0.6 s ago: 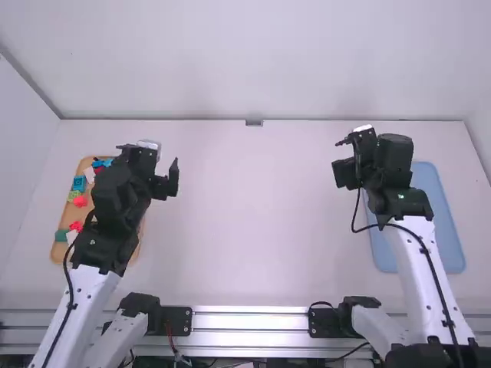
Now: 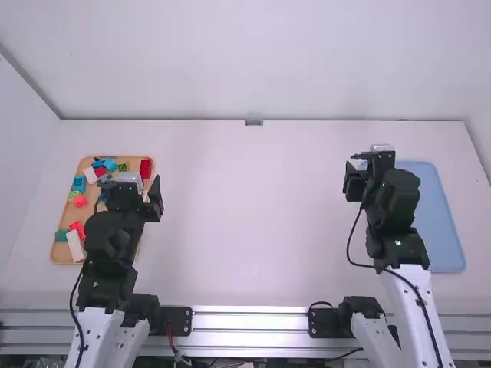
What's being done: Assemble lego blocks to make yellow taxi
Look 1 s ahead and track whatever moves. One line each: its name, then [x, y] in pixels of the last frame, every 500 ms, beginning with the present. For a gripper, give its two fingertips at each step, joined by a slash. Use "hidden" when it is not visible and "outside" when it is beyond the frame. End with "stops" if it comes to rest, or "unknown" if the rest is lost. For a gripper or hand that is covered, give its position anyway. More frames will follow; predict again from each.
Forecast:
robot's left gripper: [135, 177]/[158, 178] [149, 203]/[159, 203] [157, 210]/[158, 210]
robot's right gripper: [347, 162]/[372, 161] [352, 187]/[362, 187] [350, 209]/[350, 209]

